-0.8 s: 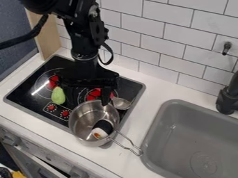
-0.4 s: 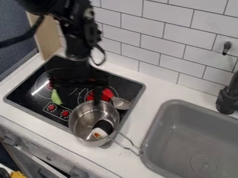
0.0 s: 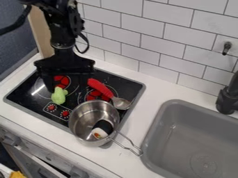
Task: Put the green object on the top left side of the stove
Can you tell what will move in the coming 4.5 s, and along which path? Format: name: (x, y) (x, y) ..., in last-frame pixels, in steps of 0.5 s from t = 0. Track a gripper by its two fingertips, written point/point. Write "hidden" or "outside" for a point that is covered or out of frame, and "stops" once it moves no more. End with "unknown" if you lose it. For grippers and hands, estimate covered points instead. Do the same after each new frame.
green toy broccoli: (59, 95) (59, 95) (64, 98) (64, 98) (58, 94) (50, 67) (54, 62) (57, 66) (60, 66) (61, 66)
black robot gripper: (51, 92)/(83, 91) (52, 91)/(81, 91) (51, 98)/(77, 99) (53, 98)/(75, 99) (46, 94)/(70, 94) (39, 69)/(60, 66) (44, 64)/(64, 62) (47, 68)/(67, 66) (47, 68)/(71, 66) (48, 67)/(71, 65)

